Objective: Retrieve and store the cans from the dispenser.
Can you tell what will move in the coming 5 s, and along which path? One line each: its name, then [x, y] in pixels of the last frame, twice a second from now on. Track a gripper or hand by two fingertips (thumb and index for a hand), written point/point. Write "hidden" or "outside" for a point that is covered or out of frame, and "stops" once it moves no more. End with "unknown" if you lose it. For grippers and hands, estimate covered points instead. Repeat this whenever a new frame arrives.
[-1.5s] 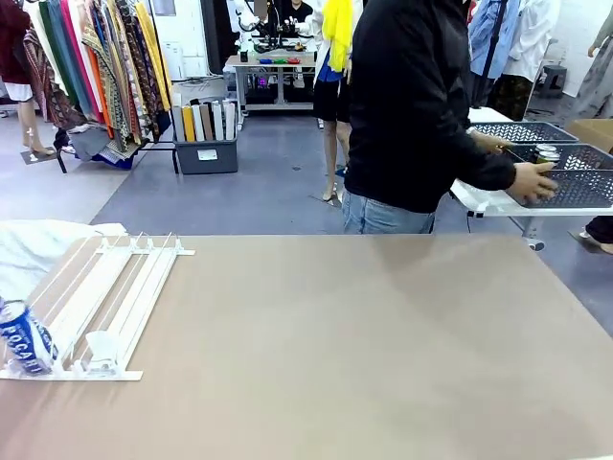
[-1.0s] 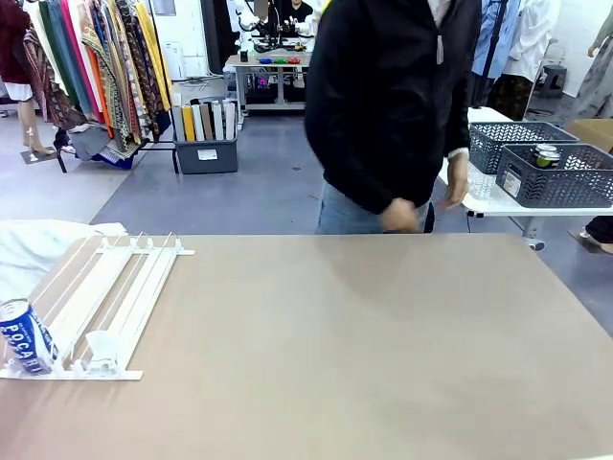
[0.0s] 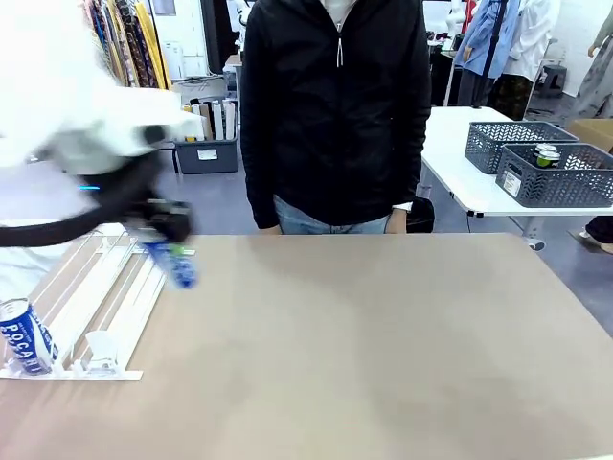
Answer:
blue Pocari Sweat can: [170, 259] [215, 276] [261, 293] [306, 310] stops
gray perforated plastic basket: [520, 147] [520, 147] [520, 147] [520, 147] [546, 117] [571, 87] [554, 163] [515, 264] [511, 289] [515, 295] [517, 298]
human hand on the left: [282, 247]/[275, 259] [342, 220]/[336, 231] [402, 192]/[397, 203] [463, 165]/[458, 175] [492, 129]/[501, 136] [522, 93]/[543, 97] [482, 142]/[496, 159] [441, 200]/[440, 229] [376, 225]/[371, 250] [304, 242]/[298, 258] [266, 252]/[260, 262]
human hand on the right: [388, 234]/[393, 247] [412, 205]/[417, 215] [436, 177]/[442, 183] [460, 149]/[466, 151] [480, 115]/[490, 117] [500, 81]/[513, 83] [517, 132]/[525, 126] [502, 204]/[514, 200] [464, 225]/[475, 226] [421, 233]/[428, 241] [387, 238]/[392, 250]
robot's left gripper: [170, 252]/[140, 241] [327, 303]/[304, 291] [316, 305]/[295, 292] [319, 309]/[299, 296] [325, 305]/[296, 287] [320, 246]/[279, 223] [170, 174]/[137, 180] outside outside stops

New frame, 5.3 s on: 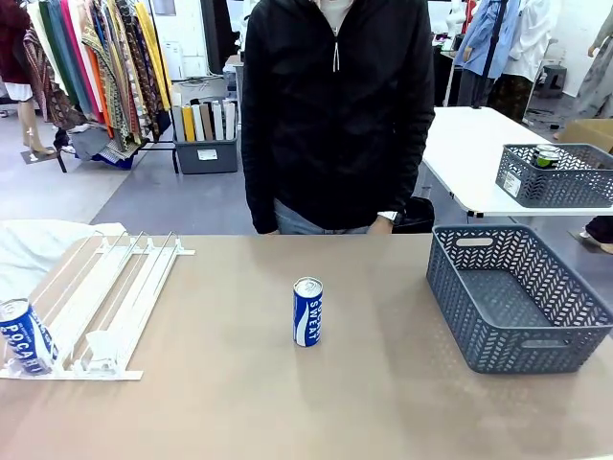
blue Pocari Sweat can: [307, 312] [307, 312] [307, 312] [307, 312] [341, 300] [457, 269] [514, 263] [511, 270] stops
human hand on the left: [281, 250]/[275, 262] [273, 247]/[267, 259] [280, 242]/[275, 254] [311, 249]/[286, 266] [355, 258]/[333, 281] [471, 239]/[470, 260] [538, 241]/[535, 257] [445, 234]/[440, 246] [307, 228]/[303, 239] [264, 248]/[257, 259] [261, 254]/[253, 265]
human hand on the right: [369, 238]/[374, 250] [382, 239]/[388, 251] [393, 238]/[398, 250] [405, 236]/[411, 248] [420, 235]/[426, 248] [432, 236]/[437, 248] [432, 235]/[438, 248] [413, 237]/[419, 250] [386, 239]/[392, 251] stops
robot's left gripper: outside outside outside [13, 290]/outside [31, 283]/outside [45, 313]/outside [44, 330]/outside [43, 335]/outside [36, 334]/[5, 333] [33, 332]/[3, 331] outside

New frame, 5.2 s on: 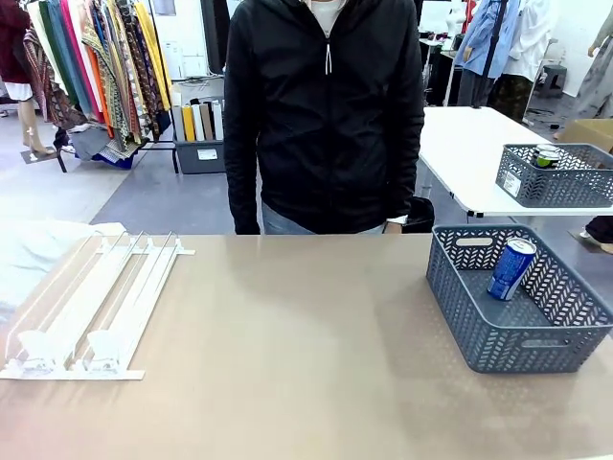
blue Pocari Sweat can: hidden hidden [46, 260] [225, 257] [279, 267] [296, 296] [302, 303] [311, 307] [314, 305] stops
human hand on the left: [259, 255]/[251, 265] [277, 254]/[271, 265] [302, 255]/[296, 265] [305, 254]/[298, 264] [306, 254]/[300, 264] [305, 253]/[299, 263] [304, 252]/[297, 263] [303, 252]/[296, 263] [303, 252]/[297, 263] [306, 249]/[299, 261] [353, 229]/[347, 241]
human hand on the right: [383, 241]/[389, 254] [396, 242]/[402, 255] [415, 242]/[421, 254] [419, 242]/[425, 255] [417, 241]/[423, 254] [414, 239]/[420, 252] [413, 239]/[419, 251] stops
robot's left gripper: outside outside outside [260, 253]/[228, 253] [285, 269]/[259, 260] [309, 297]/[284, 290] [313, 303]/[288, 296] [323, 307]/[298, 300] [327, 304]/[296, 296] [322, 272]/[277, 265] [238, 193]/[198, 216]

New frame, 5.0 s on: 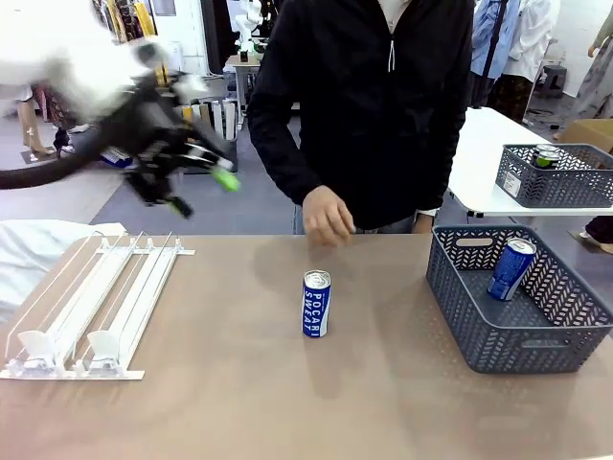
blue Pocari Sweat can: [511, 269] [511, 269] [511, 269] [511, 269] [511, 269] [511, 269] [511, 269] [511, 269] [511, 269] [506, 255] [500, 177]
blue Pocari Sweat can: [316, 305] [330, 305] [446, 257] [474, 269] [474, 269] [474, 269] [474, 269] [474, 269] [474, 269] [472, 256] [480, 180]
gray perforated plastic basket: [517, 298] [517, 298] [517, 298] [517, 298] [517, 298] [517, 298] [517, 298] [517, 298] [517, 298] [516, 282] [523, 193]
human hand on the left: [353, 229]/[347, 241] [344, 285]/[328, 299] [463, 229]/[453, 244] [454, 249]/[445, 262] [335, 242]/[328, 255] [275, 243]/[269, 256] [266, 245]/[260, 258] [314, 234]/[311, 247] [406, 214]/[411, 233] [441, 220]/[440, 255] [458, 163]/[463, 181]
human hand on the right: [412, 235]/[418, 247] [417, 231]/[422, 243] [416, 229]/[422, 241] [407, 229]/[413, 242] [388, 231]/[394, 244] [377, 232]/[382, 245] [375, 233]/[381, 246] [405, 228]/[418, 235] [463, 223]/[484, 225] [505, 221]/[521, 217] [485, 150]/[499, 146]
robot's left gripper: [238, 193]/[198, 216] [54, 157]/[59, 215] [38, 182]/[48, 239] [31, 180]/[43, 238] stops

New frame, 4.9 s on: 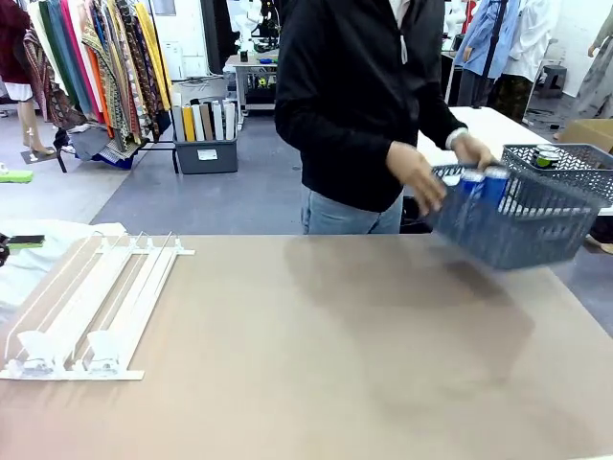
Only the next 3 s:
blue Pocari Sweat can: [490, 196] [540, 97] [501, 133] [498, 146] [508, 145] stops
blue Pocari Sweat can: [466, 201] [536, 95] [493, 130] [489, 143] [498, 142] stops
gray perforated plastic basket: [512, 216] [565, 101] [517, 133] [510, 147] [517, 147] stops
human hand on the left: [437, 178]/[443, 197] [544, 100]/[541, 113] [513, 133]/[510, 144] [485, 155]/[480, 165] [421, 180]/[415, 190] [331, 212]/[325, 224] [260, 239]/[253, 250]
human hand on the right: [482, 168]/[496, 163] [500, 80]/[510, 78] [470, 112]/[479, 113] [456, 129]/[461, 123] [433, 157]/[436, 152] [396, 198]/[400, 203] [366, 231]/[372, 244]

